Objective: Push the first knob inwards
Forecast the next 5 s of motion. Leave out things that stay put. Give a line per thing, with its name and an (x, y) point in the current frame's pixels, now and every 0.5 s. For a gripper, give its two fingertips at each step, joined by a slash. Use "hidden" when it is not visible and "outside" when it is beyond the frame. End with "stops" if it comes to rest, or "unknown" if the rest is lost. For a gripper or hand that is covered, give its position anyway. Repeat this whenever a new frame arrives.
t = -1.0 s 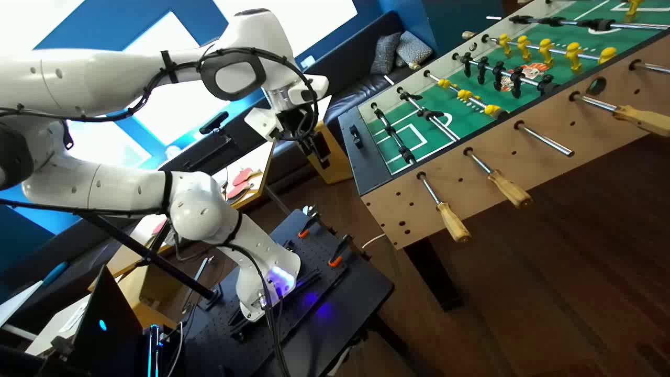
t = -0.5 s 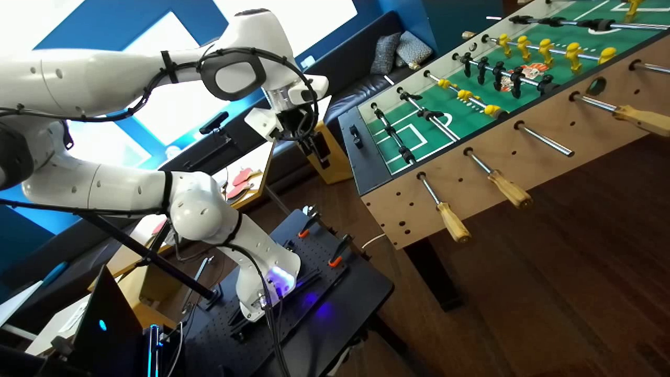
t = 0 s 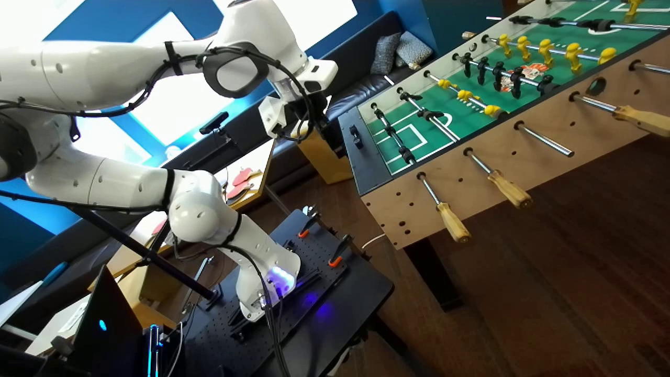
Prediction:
gripper: (344, 154)/(331, 138) (384, 166)/(380, 143) (388, 170)/(385, 147) (394, 190)/(403, 162) (407, 222)/(427, 193) (407, 223)/(429, 194) (416, 229)/(449, 205) (425, 230)/(459, 211) (433, 231)/(467, 214) (440, 237)/(470, 222) (452, 235)/(467, 228)

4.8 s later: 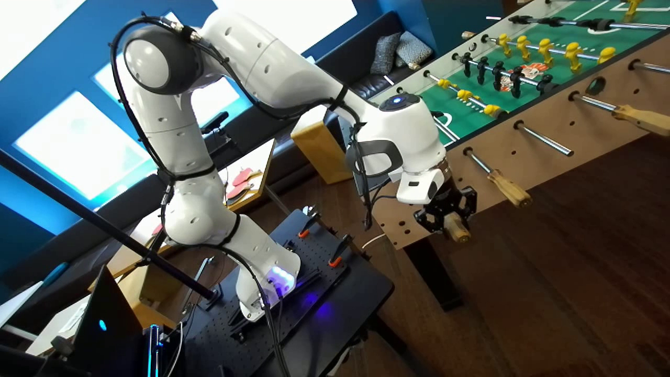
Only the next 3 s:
wooden foosball rod handle: (453, 222) (453, 222) (449, 216) (440, 204) (437, 199) stops
gripper: (448, 237)/(467, 227) (452, 235)/(467, 227) (448, 229)/(463, 222) (440, 215)/(453, 208) (434, 207)/(447, 200) (431, 200)/(446, 190) (408, 183)/(432, 161)

